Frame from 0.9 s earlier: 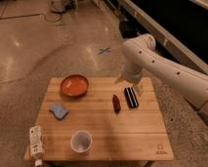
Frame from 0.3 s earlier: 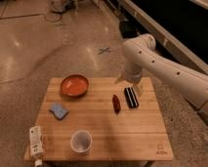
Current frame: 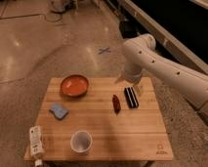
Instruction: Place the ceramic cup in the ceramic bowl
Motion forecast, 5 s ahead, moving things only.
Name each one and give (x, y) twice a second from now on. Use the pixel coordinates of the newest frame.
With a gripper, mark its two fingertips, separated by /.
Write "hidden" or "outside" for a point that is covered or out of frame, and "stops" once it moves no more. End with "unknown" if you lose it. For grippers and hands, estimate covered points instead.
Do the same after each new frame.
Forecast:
robot's right gripper: (136, 94)/(114, 83) (136, 94)/(114, 83) (136, 94)/(114, 83) (131, 99)/(108, 90) (127, 116)/(101, 112) (121, 130)/(94, 132) (114, 136)/(86, 140) (114, 136)/(86, 140) (107, 141)/(81, 146) (104, 142)/(79, 147) (97, 142)/(84, 145)

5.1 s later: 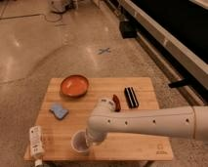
translucent white cup: (82, 142) (83, 135) (80, 118) (70, 104) (70, 101) (71, 98) (77, 90) (79, 85) (79, 81) (78, 81) (77, 82)
robot's right gripper: (96, 142)/(85, 144) (91, 135)/(90, 136) (88, 118)/(87, 118) (79, 104)/(77, 104) (78, 101)/(77, 101) (79, 98)/(78, 98) (84, 91)/(82, 90) (84, 86)/(83, 85) (84, 81)/(83, 80) (87, 82)/(76, 80) (88, 81)/(69, 78)

